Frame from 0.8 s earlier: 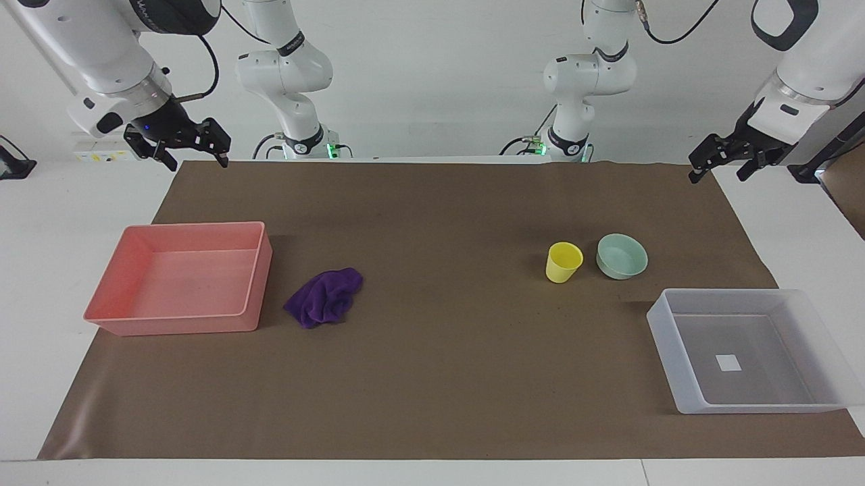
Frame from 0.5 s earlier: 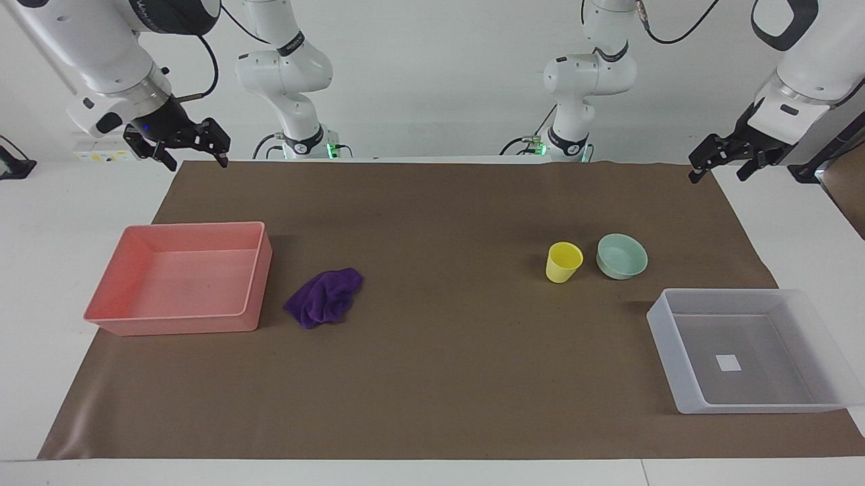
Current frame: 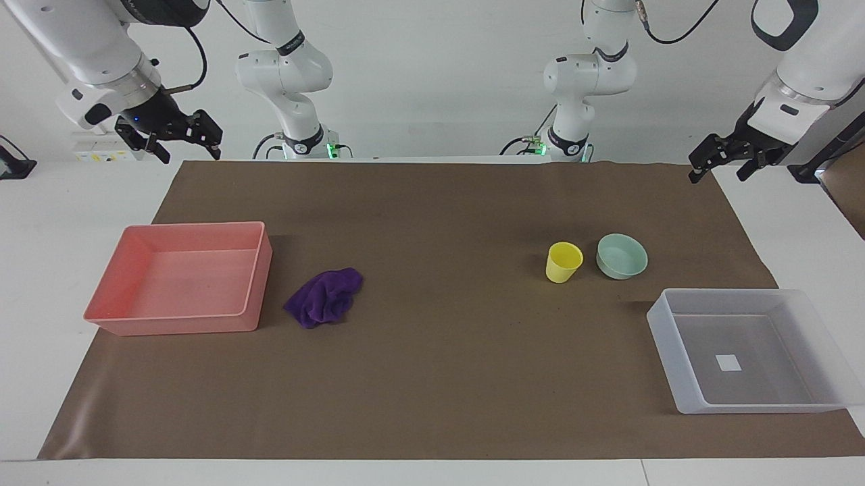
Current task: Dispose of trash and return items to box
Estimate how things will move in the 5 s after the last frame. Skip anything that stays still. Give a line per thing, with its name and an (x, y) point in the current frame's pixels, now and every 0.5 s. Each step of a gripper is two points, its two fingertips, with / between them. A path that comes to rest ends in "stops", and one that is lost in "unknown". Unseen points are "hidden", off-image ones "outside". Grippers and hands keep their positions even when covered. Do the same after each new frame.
purple cloth: (324, 297) (324, 297) (324, 297) (324, 297) (319, 297) (300, 284) (230, 241) (204, 240) (206, 250) (211, 263) (214, 273)
pale green bowl: (622, 255) (622, 255) (622, 255) (621, 255) (617, 250) (630, 228) (699, 263) (714, 332) (710, 346) stops
robot's left gripper: (695, 180)/(740, 178) (694, 178)/(738, 176) (672, 193)/(712, 191) (627, 225)/(660, 222) (624, 246)/(634, 245) (639, 231)/(640, 231) (719, 240)/(720, 240) (737, 331)/(738, 331) (731, 340)/(748, 332) (657, 252)/(692, 245) (561, 239)/(594, 235)
robot's right gripper: (169, 160)/(216, 157) (213, 220)/(260, 215) (284, 288)/(325, 283) (295, 305)/(331, 301) (310, 306)/(317, 306) (293, 300)/(300, 300) (216, 237)/(223, 237) (183, 245)/(189, 246) (194, 254)/(200, 254) (191, 260)/(205, 259) (174, 258)/(216, 253)

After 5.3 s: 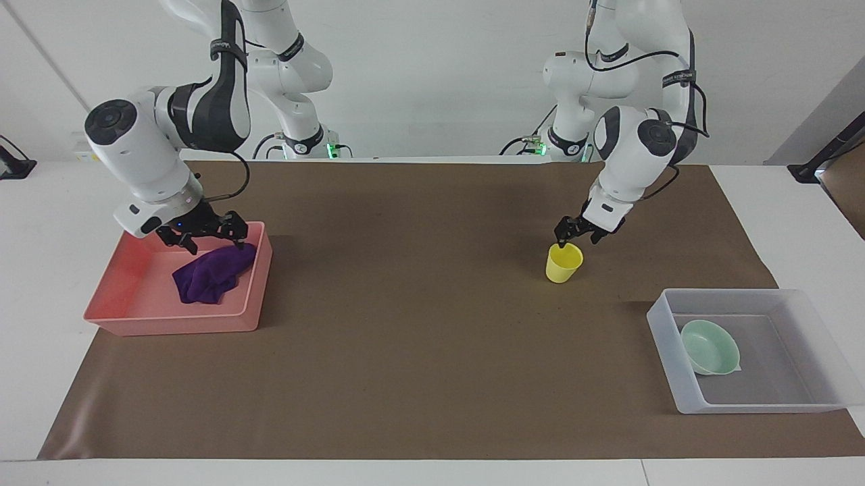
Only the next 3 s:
yellow cup: (564, 262) (560, 255) (600, 255) (735, 300) (704, 327) (711, 331) (711, 331)
robot's left gripper: (561, 247)/(591, 243) (572, 253)/(575, 252) (617, 248)/(618, 248) (748, 289)/(749, 288) (718, 317)/(719, 316) (728, 303)/(747, 291) (692, 188)/(731, 180)
robot's right gripper: (199, 250)/(242, 246) (191, 201)/(237, 196) (182, 167)/(230, 162) (190, 173)/(238, 167) stops

